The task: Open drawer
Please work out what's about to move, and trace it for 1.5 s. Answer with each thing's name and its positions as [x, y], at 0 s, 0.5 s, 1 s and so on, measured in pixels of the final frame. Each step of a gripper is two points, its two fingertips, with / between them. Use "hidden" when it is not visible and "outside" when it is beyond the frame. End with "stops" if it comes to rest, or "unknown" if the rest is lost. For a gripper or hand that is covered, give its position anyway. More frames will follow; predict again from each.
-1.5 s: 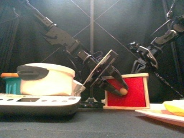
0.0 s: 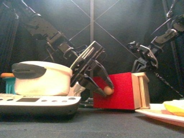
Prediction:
white pot with gray handle: [42, 78] [39, 78] [38, 77] [33, 76]
left gripper: [113, 88]/[106, 96] [111, 88]/[104, 97] [111, 87]/[103, 97] [113, 81]/[101, 96]

